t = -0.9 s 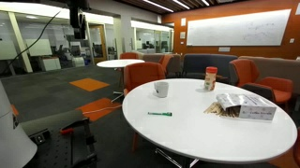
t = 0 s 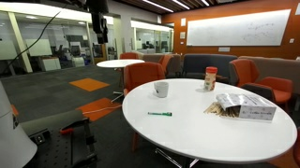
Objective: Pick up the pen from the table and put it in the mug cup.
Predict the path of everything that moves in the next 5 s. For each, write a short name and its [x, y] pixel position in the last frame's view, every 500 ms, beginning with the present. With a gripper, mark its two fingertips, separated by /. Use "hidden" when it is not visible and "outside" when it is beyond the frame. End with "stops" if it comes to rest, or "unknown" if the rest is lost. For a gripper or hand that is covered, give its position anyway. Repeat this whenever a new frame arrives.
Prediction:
green marker pen: [160, 114] [160, 114] [160, 114] [160, 114] [160, 114] [160, 114] [160, 114] [160, 113] [161, 112] [165, 104] [165, 89]
gripper: [103, 44]/[107, 43] [131, 61]/[132, 57] [147, 75]/[148, 71] [153, 87]/[154, 83] [157, 98]/[158, 92] [162, 106]/[164, 100] [164, 113]/[166, 106] [166, 114]/[167, 108] [167, 112]/[167, 111] [171, 105]/[171, 104] [171, 88]/[173, 87]

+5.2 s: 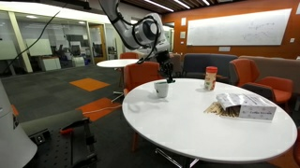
green marker pen: [165, 83] [163, 74] [163, 74] [163, 74] [164, 75] [164, 77] [164, 83] [162, 89] stops
gripper: [170, 83]/[171, 81] [168, 71]/[169, 70] [167, 70]/[168, 69] [167, 69]/[168, 68] [167, 71]/[168, 70] [166, 71]/[167, 70] [164, 72]/[166, 69] [162, 71]/[165, 68] [162, 66]/[166, 61] [160, 70]/[166, 64] [159, 70]/[166, 65]

